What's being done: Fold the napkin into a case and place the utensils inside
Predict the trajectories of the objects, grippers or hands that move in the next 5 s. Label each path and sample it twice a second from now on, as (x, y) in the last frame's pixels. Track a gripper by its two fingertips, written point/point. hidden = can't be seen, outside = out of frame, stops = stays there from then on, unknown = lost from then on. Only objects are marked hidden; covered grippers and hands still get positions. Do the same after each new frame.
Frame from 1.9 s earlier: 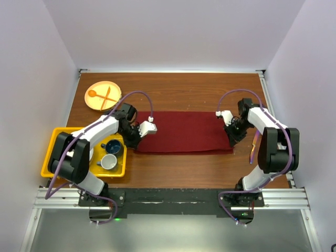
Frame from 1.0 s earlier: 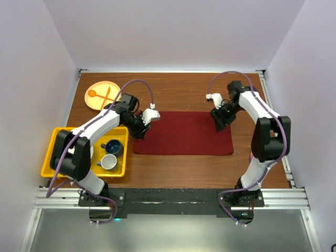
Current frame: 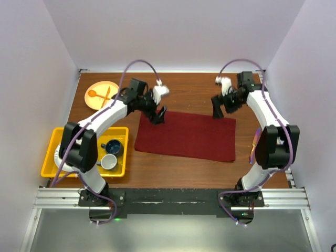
robot's left gripper: (157, 109)/(164, 121) (160, 84)/(171, 89) (175, 112)/(183, 108) (175, 114)/(182, 108) (158, 109)/(164, 101) (155, 109)/(161, 102) (155, 110)/(161, 103) (155, 110)/(161, 103) (154, 111)/(161, 104) (154, 110)/(162, 103) (189, 101)/(197, 99)
robot's right gripper: (213, 118)/(225, 111) (196, 90)/(207, 91) (180, 110)/(188, 118) (180, 113)/(187, 121) (182, 115)/(188, 121) (176, 112)/(182, 120) (170, 108)/(174, 116) (189, 101)/(192, 111) (211, 97)/(214, 107) (218, 97)/(221, 107) (214, 92)/(219, 98)

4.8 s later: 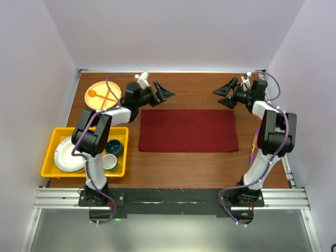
robot's left gripper: (166, 99)/(174, 95) (203, 110)/(211, 107) (203, 109)/(210, 102) (192, 103)/(198, 95) (177, 99)/(185, 94) (162, 110)/(172, 120) (153, 121)/(162, 131) (154, 100)/(164, 110) (141, 89)/(148, 95) (147, 97)/(151, 100) (145, 99)/(148, 102)
robot's right gripper: (213, 92)/(218, 101) (214, 103)/(218, 107) (215, 110)/(219, 113) (216, 110)/(220, 113) (213, 109)/(219, 112) (208, 110)/(216, 107) (212, 126)/(217, 122) (199, 144)/(203, 141) (201, 133)/(205, 130) (204, 133)/(208, 130) (204, 133)/(208, 130)

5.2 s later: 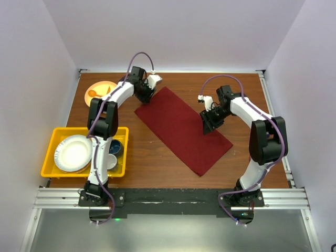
dark red cloth napkin: (183, 131) (184, 131) (184, 132) (185, 134) (188, 137) (189, 137) (187, 135) (178, 130) (173, 126) stops
robot's left gripper: (146, 99)/(149, 102) (149, 102)/(149, 102) (143, 97)/(143, 97) (167, 112)/(167, 112) (191, 139)/(191, 139) (198, 142)/(200, 145) (176, 134)/(179, 139) (160, 115)/(163, 121) (160, 119)/(161, 126) (161, 129)/(161, 137) (161, 132)/(161, 140)
robot's right gripper: (204, 134)/(208, 131) (204, 134)/(209, 131) (204, 132)/(209, 130) (209, 129)/(214, 128) (211, 129)/(216, 128) (214, 129)/(219, 127) (213, 130)/(218, 129) (197, 144)/(202, 143) (197, 126)/(202, 127) (194, 126)/(198, 127) (195, 127)/(197, 128)

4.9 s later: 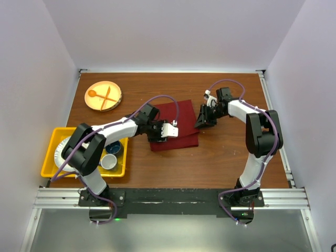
robot's left gripper: (162, 131)/(161, 140) (161, 136)/(160, 141) (160, 139)/(160, 139) (158, 135)/(158, 135) (157, 140)/(157, 140) (157, 140)/(157, 140) (156, 140)/(156, 140) (156, 143)/(156, 143) (156, 149)/(156, 149) stops
robot's right gripper: (194, 127)/(197, 128) (196, 127)/(196, 127) (195, 127)/(195, 127) (194, 128)/(194, 128) (194, 131)/(199, 133) (193, 133)/(196, 134) (194, 134)/(194, 134) (195, 139)/(195, 139) (196, 144)/(196, 144) (196, 141)/(196, 141) (196, 145)/(196, 145)

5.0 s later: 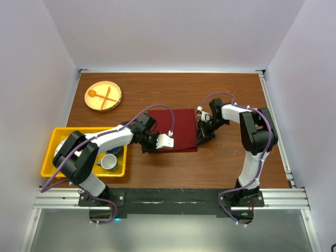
dark red cloth napkin: (172, 131) (177, 133) stops
robot's left gripper: (156, 149)/(155, 151) (156, 132)/(157, 147) (153, 95)/(163, 108) (170, 98)/(178, 100) (173, 114)/(179, 109) (161, 116)/(166, 109) (166, 108)/(172, 104) (172, 120)/(180, 115) (171, 121)/(178, 117) stops
robot's right gripper: (196, 145)/(196, 145) (201, 146)/(201, 146) (196, 122)/(208, 118) (181, 99)/(190, 102) (174, 106)/(182, 113) (176, 108)/(182, 114) (176, 107)/(182, 114) (183, 128)/(189, 136) (186, 127)/(192, 135) (186, 141)/(192, 149) (185, 140)/(191, 146)

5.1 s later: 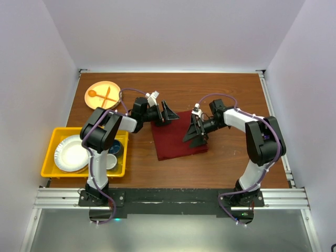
dark red cloth napkin: (178, 135) (178, 135) (179, 135) (179, 135) (179, 136) (179, 137) (179, 138) (179, 143) stops
robot's left gripper: (170, 121)/(178, 118) (170, 122)/(178, 118) (170, 122)/(178, 118) (170, 122)/(178, 118) (170, 123)/(178, 120) (164, 112)/(173, 123) (167, 131)/(168, 138) (171, 151)/(170, 155) (176, 160)/(175, 164) (181, 171)/(180, 174) (180, 172)/(180, 172)
robot's right gripper: (183, 140)/(189, 146) (185, 147)/(189, 154) (189, 140)/(191, 147) (185, 125)/(188, 132) (189, 125)/(193, 132) (195, 122)/(197, 122) (203, 139)/(203, 138) (200, 135)/(201, 135) (194, 134)/(195, 134) (193, 145)/(194, 144) (193, 145)/(194, 144)

